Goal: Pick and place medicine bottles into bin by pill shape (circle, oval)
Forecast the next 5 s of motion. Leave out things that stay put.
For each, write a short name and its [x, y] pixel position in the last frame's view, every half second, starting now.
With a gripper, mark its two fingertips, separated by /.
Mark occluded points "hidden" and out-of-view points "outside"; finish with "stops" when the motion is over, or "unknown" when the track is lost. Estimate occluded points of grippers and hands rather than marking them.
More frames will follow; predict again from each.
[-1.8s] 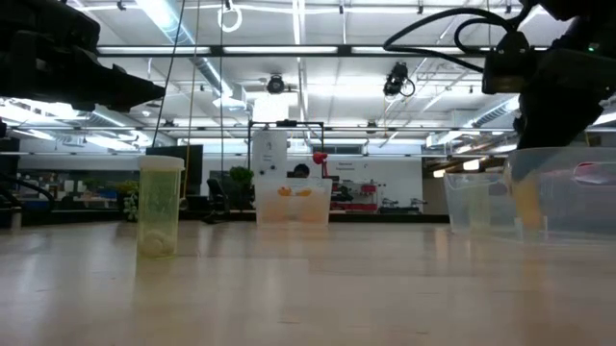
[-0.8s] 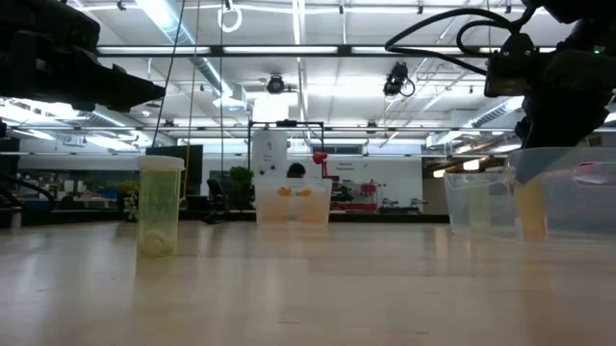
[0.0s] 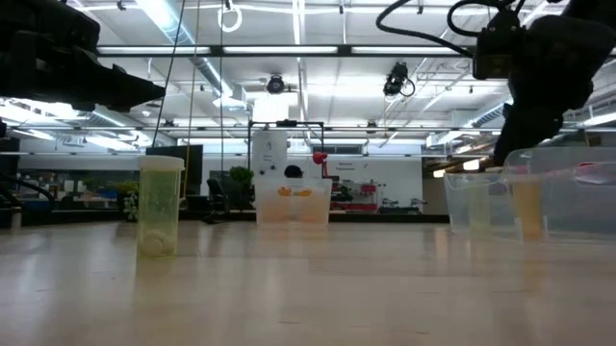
yellow medicine bottle: [159, 206] [159, 206] [159, 206] [159, 206] [159, 206] [160, 206] [164, 206] [208, 195] [272, 185] [332, 154] [389, 104]
robot's right gripper: [498, 156]/[496, 166] [433, 143]/[433, 151] [300, 119]/[302, 132] [179, 82]/[187, 102] [122, 133]/[136, 145] [155, 162]/[162, 169] [162, 168]/[168, 172] [201, 167]/[204, 169] [274, 167]/[274, 166] [324, 132]/[320, 133] [376, 76]/[371, 79]

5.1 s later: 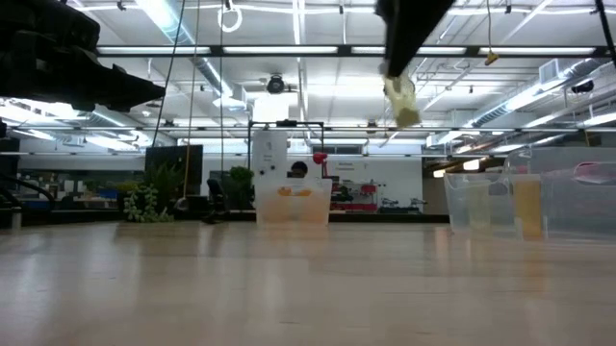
yellow medicine bottle: [400, 94] [493, 125] [540, 195] [539, 199] [538, 202] stops
robot's right gripper: [394, 76]/[389, 79] [486, 109]/[483, 112] [530, 171]/[529, 170] [529, 180]/[530, 181] [531, 181]/[532, 182] [523, 169]/[524, 171] [500, 130]/[500, 137] [487, 87]/[486, 95] [484, 89]/[484, 89] [470, 74]/[470, 74] [470, 73]/[470, 73]

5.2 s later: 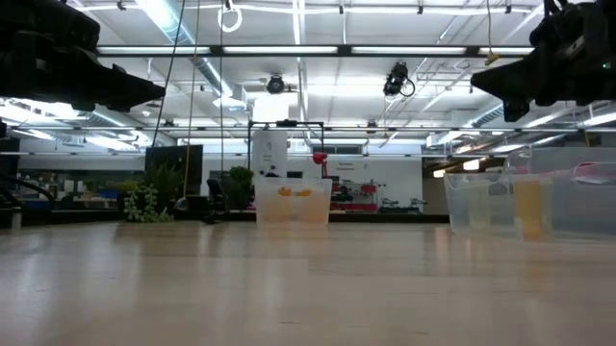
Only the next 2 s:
robot's right gripper: [471, 80]/[469, 83] [472, 93]/[470, 95] stops

